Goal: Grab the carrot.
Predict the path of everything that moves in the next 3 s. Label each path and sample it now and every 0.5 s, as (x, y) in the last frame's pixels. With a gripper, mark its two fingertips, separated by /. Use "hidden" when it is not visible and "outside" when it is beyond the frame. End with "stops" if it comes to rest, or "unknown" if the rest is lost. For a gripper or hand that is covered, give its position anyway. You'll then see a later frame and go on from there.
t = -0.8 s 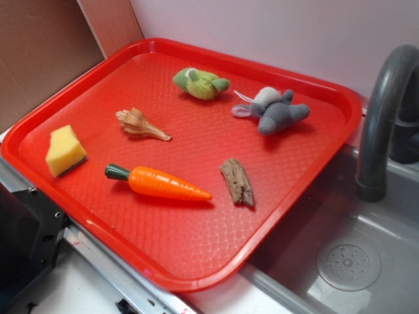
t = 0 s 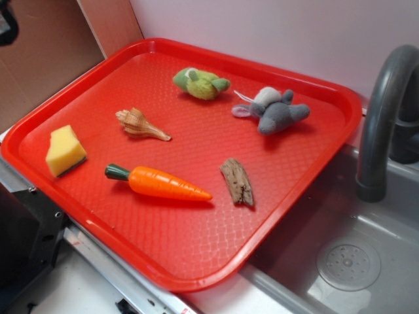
orange toy carrot: (158, 183) (158, 183) (158, 183) (158, 183) (157, 184) (152, 174) (137, 141)
robot's right gripper: outside/(11, 21) (58, 5)/(46, 49) (143, 91)/(102, 135) (170, 136)/(135, 178) (174, 165)/(141, 206) (172, 163)/(154, 195) (140, 104)/(133, 134)

